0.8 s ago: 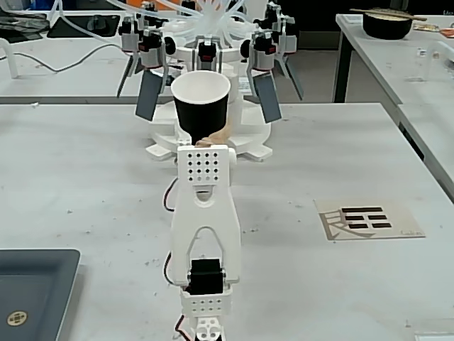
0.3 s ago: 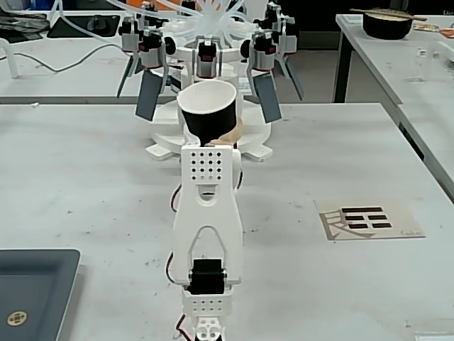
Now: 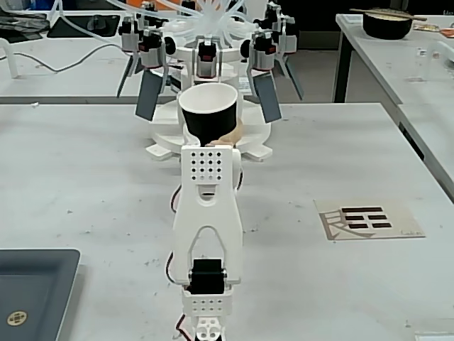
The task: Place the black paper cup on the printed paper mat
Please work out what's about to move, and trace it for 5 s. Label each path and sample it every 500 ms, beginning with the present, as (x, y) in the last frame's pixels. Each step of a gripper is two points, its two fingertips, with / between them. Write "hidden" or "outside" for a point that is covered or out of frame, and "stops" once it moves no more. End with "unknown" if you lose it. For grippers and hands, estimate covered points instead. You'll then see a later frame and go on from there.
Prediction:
black paper cup: (209, 120) (211, 126) (212, 138) (222, 147) (244, 151) (287, 154) (329, 157) (352, 163) (364, 170) (366, 180) (366, 183)
gripper: (218, 129)/(216, 129) (218, 132)/(215, 132) (218, 147)/(215, 147) (218, 159)/(215, 159) (249, 160)/(246, 160) (296, 177)/(293, 176) (336, 168)/(333, 167) (355, 166)/(352, 165) (367, 173)/(364, 172) (370, 182)/(367, 181) (368, 189)/(361, 187)

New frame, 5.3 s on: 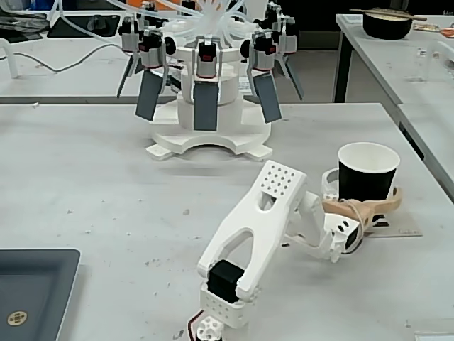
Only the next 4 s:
gripper: (375, 192)/(354, 184) (387, 199)/(352, 184) (378, 193)/(341, 180) (360, 174)/(326, 162) (294, 138)/(267, 134) (219, 125)/(197, 126) (199, 119)/(180, 121) (201, 116)/(187, 117) (205, 115)/(196, 116)

